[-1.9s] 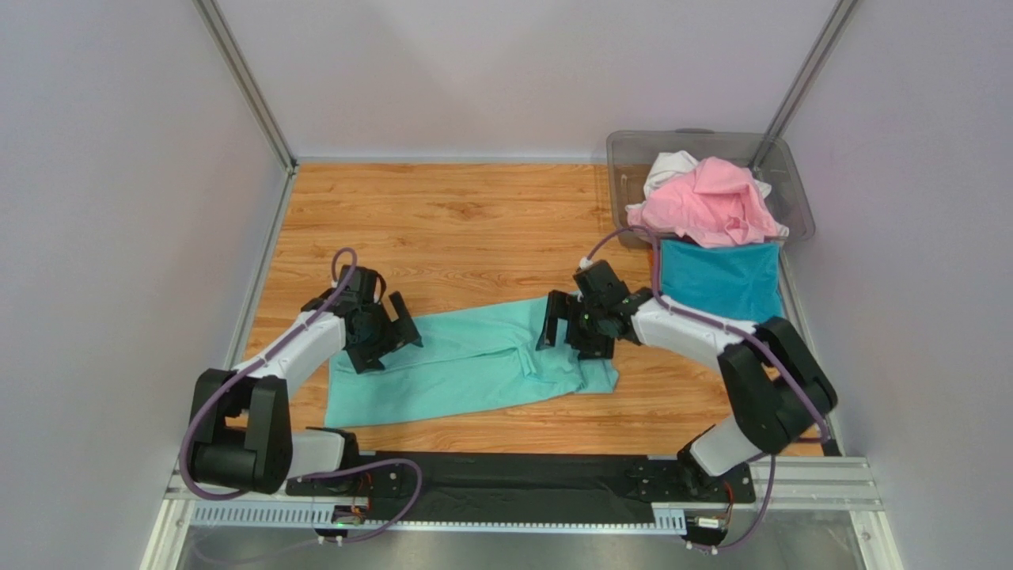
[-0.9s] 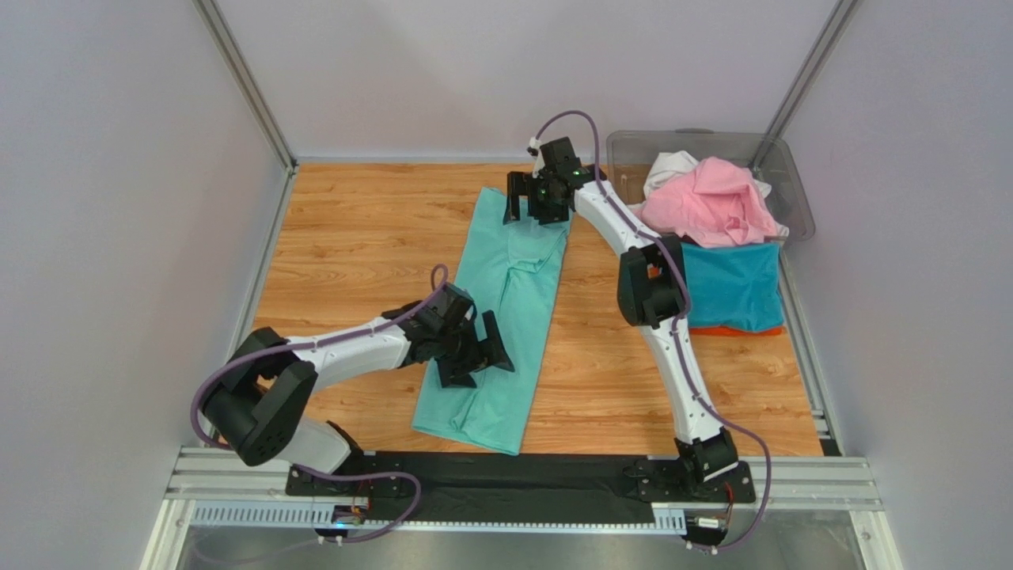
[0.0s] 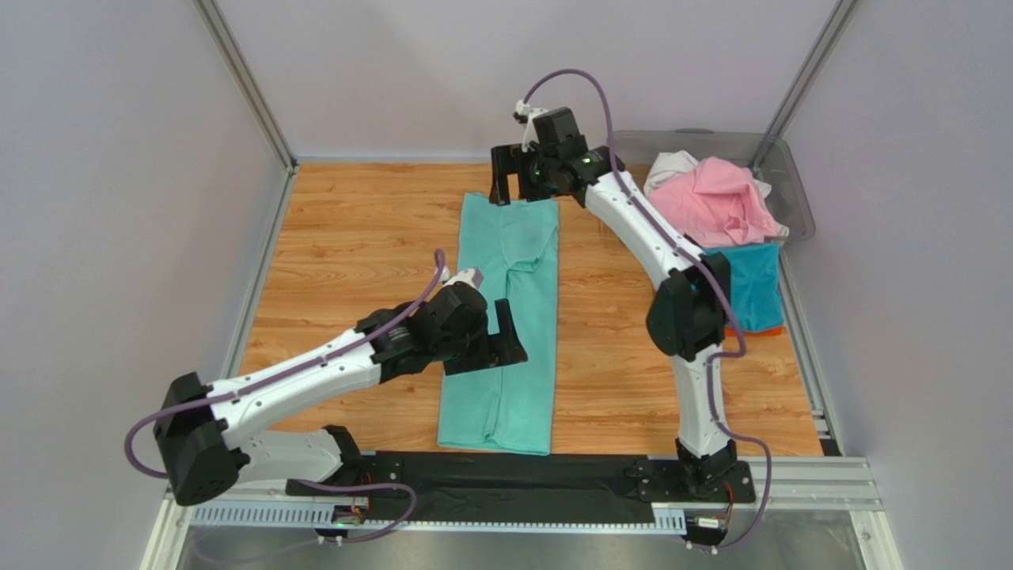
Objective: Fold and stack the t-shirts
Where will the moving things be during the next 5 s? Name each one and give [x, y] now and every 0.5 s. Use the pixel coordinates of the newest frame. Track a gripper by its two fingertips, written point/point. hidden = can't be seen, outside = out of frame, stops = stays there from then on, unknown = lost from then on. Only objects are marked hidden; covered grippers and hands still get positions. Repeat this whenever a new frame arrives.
mint green t-shirt: [503, 325] [503, 325] [503, 325] [503, 325] [503, 322] [504, 305] [505, 278] stops
robot's left gripper: [483, 364]/[526, 356] [418, 427]/[454, 419] [446, 441]/[449, 440] [450, 442]/[450, 442] [448, 443]/[448, 443] [461, 380]/[461, 380] [460, 299]/[460, 299] [470, 274]/[470, 274] [456, 284]/[485, 276] [433, 298]/[472, 286] [433, 344]/[457, 335]
robot's right gripper: [496, 199]/[535, 193] [531, 337]/[574, 328] [526, 407]/[567, 391] [527, 459]/[559, 436] [547, 454]/[548, 453] [533, 383]/[533, 383] [547, 303]/[547, 303] [549, 281]/[549, 281] [544, 283]/[559, 282] [534, 284]/[574, 280] [536, 345]/[573, 344]

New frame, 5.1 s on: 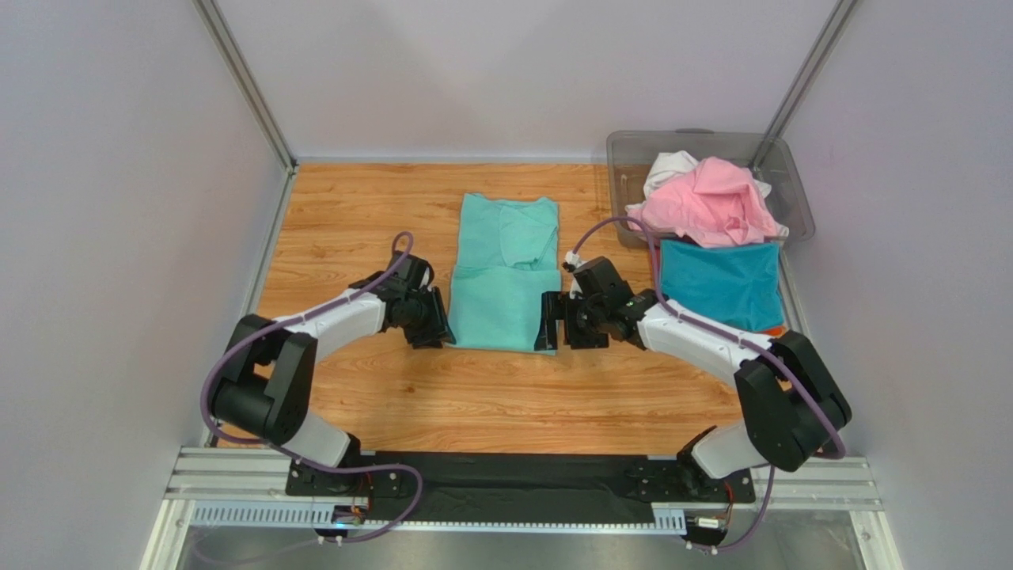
mint green t-shirt: [505, 274] [505, 274] [497, 286] [497, 331] [491, 354] [493, 350] [496, 337] [499, 329] stops
robot's left gripper: [442, 344]/[455, 339] [453, 342]/[455, 341] [445, 356]/[445, 356] [426, 366]/[426, 366] [412, 355]/[412, 355] [428, 325]/[428, 325] [448, 294]/[448, 294] [464, 283]/[464, 283] [449, 280]/[486, 267] [466, 293]/[502, 281] [479, 292]/[513, 281]
robot's right gripper: [536, 346]/[570, 345] [539, 354]/[556, 353] [540, 367]/[540, 367] [529, 402]/[529, 402] [529, 412]/[529, 412] [541, 371]/[541, 371] [547, 334]/[547, 334] [552, 320]/[553, 320] [533, 295]/[567, 302] [510, 316]/[544, 319] [520, 301]/[554, 308]

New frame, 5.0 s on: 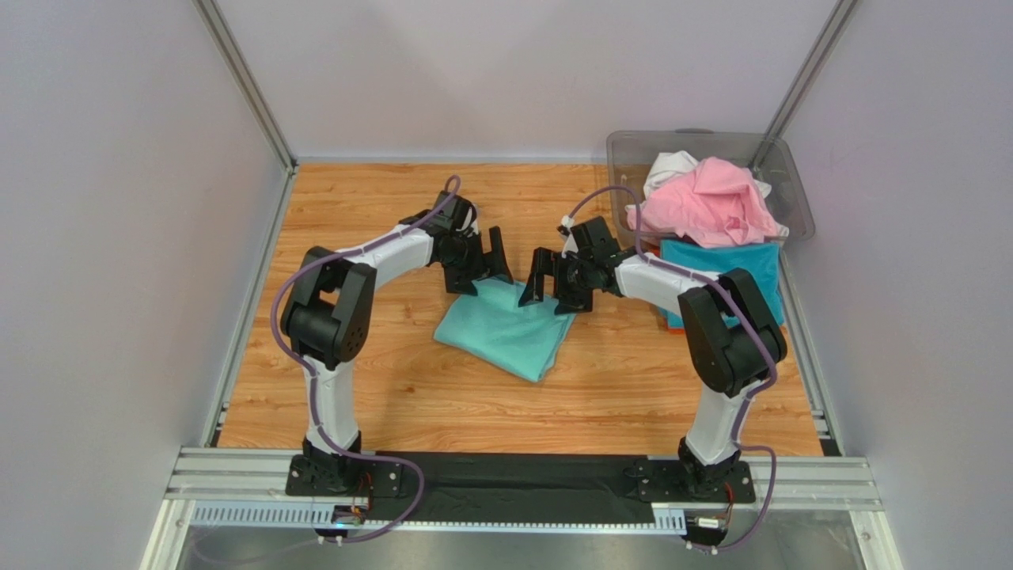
mint green t-shirt: [505, 326] [507, 327] [505, 331] [504, 332] [506, 332] [506, 332] [506, 332] [505, 329] [523, 330] [571, 327] [632, 314]
robot's left gripper: [479, 292]/[513, 281] [474, 300]/[509, 289] [462, 332]/[499, 325] [464, 353]/[500, 344] [416, 331]/[454, 322] [362, 370]/[404, 351] stops
robot's right gripper: [521, 302]/[554, 310] [527, 299]/[562, 303] [509, 346]/[543, 338] [518, 374]/[555, 370] [549, 321]/[590, 318] [554, 335]/[597, 335] [544, 332]/[576, 333] [543, 325]/[547, 325] [559, 324]/[560, 324] [607, 314]/[607, 314] [662, 290]/[662, 290]

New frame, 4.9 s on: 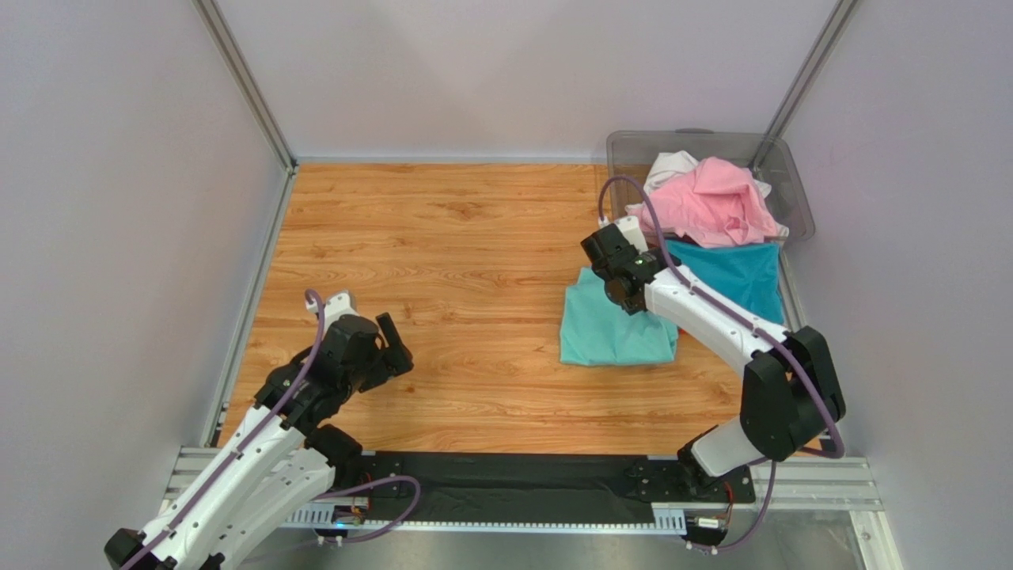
mint green t-shirt: [617, 320] [680, 295] [696, 262] [703, 268] [713, 272] [718, 283] stops
robot's right gripper: [653, 296]/[653, 296] [692, 259]/[692, 258] [708, 229]/[709, 229] [744, 240]/[744, 240] [761, 255]/[761, 255] [742, 264]/[791, 271] [716, 237]/[765, 249] [682, 263]/[726, 268] [680, 264]/[724, 268] [696, 247]/[743, 263] [678, 278]/[720, 294]

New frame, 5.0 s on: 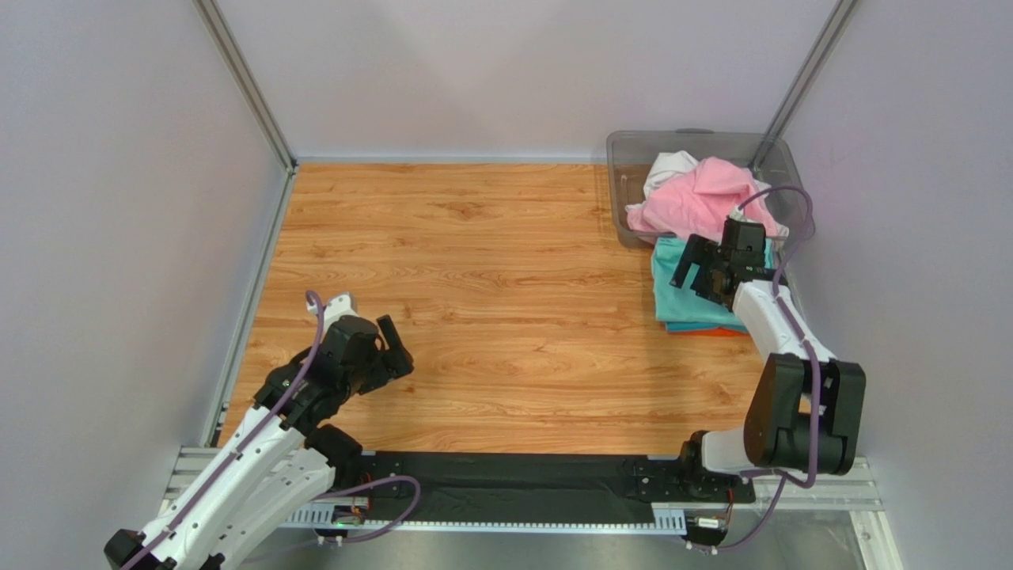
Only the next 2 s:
robot's right gripper: [678, 280]/[721, 297] [683, 297]/[725, 316] [667, 266]/[714, 276] [635, 313]/[679, 316] [638, 310]/[683, 314]

